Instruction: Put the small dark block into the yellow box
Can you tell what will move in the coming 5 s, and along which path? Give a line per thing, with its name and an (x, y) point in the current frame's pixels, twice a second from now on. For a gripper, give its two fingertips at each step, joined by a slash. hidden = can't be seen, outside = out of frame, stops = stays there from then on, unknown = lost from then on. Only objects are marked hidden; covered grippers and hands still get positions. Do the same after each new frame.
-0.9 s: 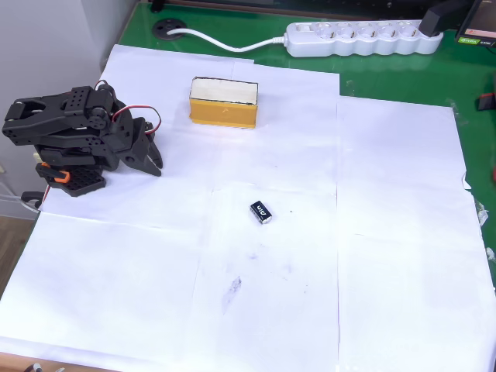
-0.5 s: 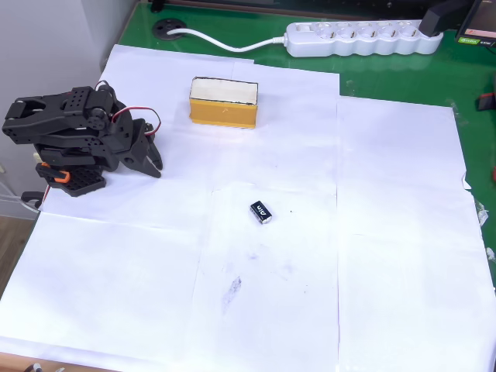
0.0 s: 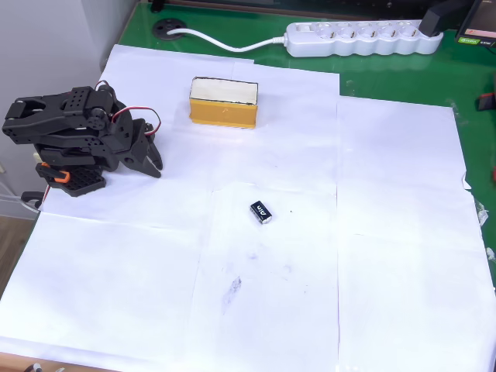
small dark block: (261, 212) (261, 212) (261, 212) (261, 212) (261, 212) (261, 212) (261, 212) (261, 213) (260, 213) (263, 206) (268, 155)
black robot gripper: (160, 177)/(162, 169) (156, 163)/(159, 155) (190, 146)/(199, 137) (234, 169)/(259, 144) (250, 201)/(280, 166) (254, 221)/(282, 187) (256, 224)/(283, 191) (256, 223)/(279, 196) (255, 223)/(270, 207) (258, 215)/(269, 205) (264, 164)/(275, 153)

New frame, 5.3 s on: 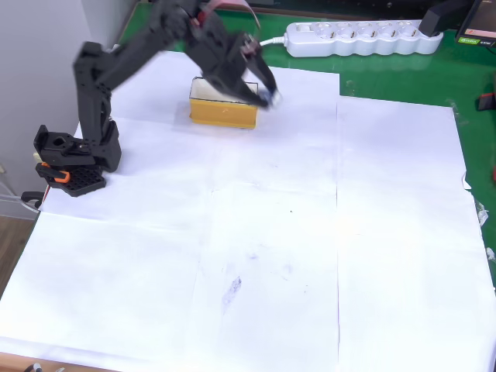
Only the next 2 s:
small dark block: (267, 97) (252, 90) (236, 83) (226, 79) hidden
black robot gripper: (264, 106)/(274, 92) (251, 99)/(256, 86) (237, 91)/(239, 80) (230, 85)/(228, 72) (233, 81)/(227, 62)

